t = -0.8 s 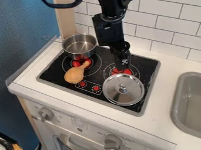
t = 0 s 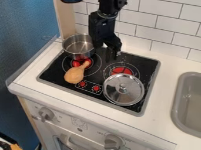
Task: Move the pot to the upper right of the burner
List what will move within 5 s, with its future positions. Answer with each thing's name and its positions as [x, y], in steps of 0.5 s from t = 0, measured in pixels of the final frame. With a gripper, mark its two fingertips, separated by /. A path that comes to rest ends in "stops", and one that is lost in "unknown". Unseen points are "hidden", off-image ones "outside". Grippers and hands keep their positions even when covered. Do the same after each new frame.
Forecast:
small steel pot: [79, 46] [79, 46] [79, 46] [80, 47] [80, 47] [82, 45] [87, 36] [114, 35] [138, 52] [142, 60] [145, 64]
black robot gripper: [96, 50]/[108, 62] [89, 51]/[102, 62] [82, 51]/[95, 62] [81, 53]/[92, 61] [85, 55]/[92, 60] [90, 56]/[92, 58] [96, 48]/[98, 50] [121, 49]/[123, 51] [147, 67]/[150, 70] [150, 74]/[152, 77] [150, 77]/[155, 83]

